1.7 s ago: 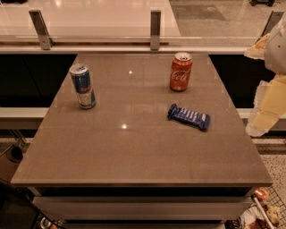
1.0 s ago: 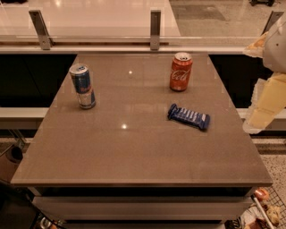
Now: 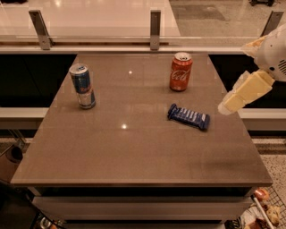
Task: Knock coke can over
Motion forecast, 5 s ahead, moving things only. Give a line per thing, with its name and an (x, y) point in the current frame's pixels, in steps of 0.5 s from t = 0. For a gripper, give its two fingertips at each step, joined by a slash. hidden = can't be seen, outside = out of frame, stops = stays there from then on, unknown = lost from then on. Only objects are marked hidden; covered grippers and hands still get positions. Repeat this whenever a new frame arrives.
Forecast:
gripper: (223, 110)/(243, 48) (215, 103)/(243, 50) (205, 96)/(236, 51) (197, 92)/(229, 52) (197, 93)/(228, 53) (195, 89)/(227, 52) (187, 80)/(223, 51) (184, 75)/(219, 51) (180, 75)/(214, 54) (176, 76)/(210, 56) (173, 74)/(207, 55)

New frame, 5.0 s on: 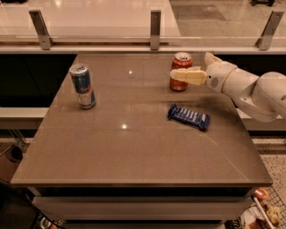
red coke can: (181, 72) (181, 72) (181, 72) (180, 72) (180, 72) (179, 71) (180, 68) (183, 65) (188, 65) (195, 65) (202, 65)
gripper: (173, 74)/(207, 55) (170, 77)/(203, 59) (170, 75)/(195, 62) (172, 71)/(188, 63) (171, 70)/(186, 63) (170, 69)/(185, 62) (171, 67)/(185, 59) (174, 65)/(187, 55) (178, 65)/(189, 54) (184, 67)/(193, 55) (191, 69)/(196, 56)

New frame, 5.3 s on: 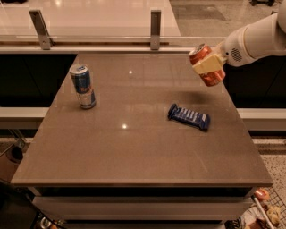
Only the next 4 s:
red coke can: (207, 65) (202, 71) (193, 75) (184, 79) (177, 82) (174, 82) stops
gripper: (195, 70)/(199, 56) (190, 76)/(193, 63) (182, 81)/(185, 68) (173, 85)/(176, 72) (166, 88)/(169, 75) (163, 88)/(167, 74) (163, 88)/(166, 74) (163, 89)/(169, 71) (162, 94)/(177, 63)

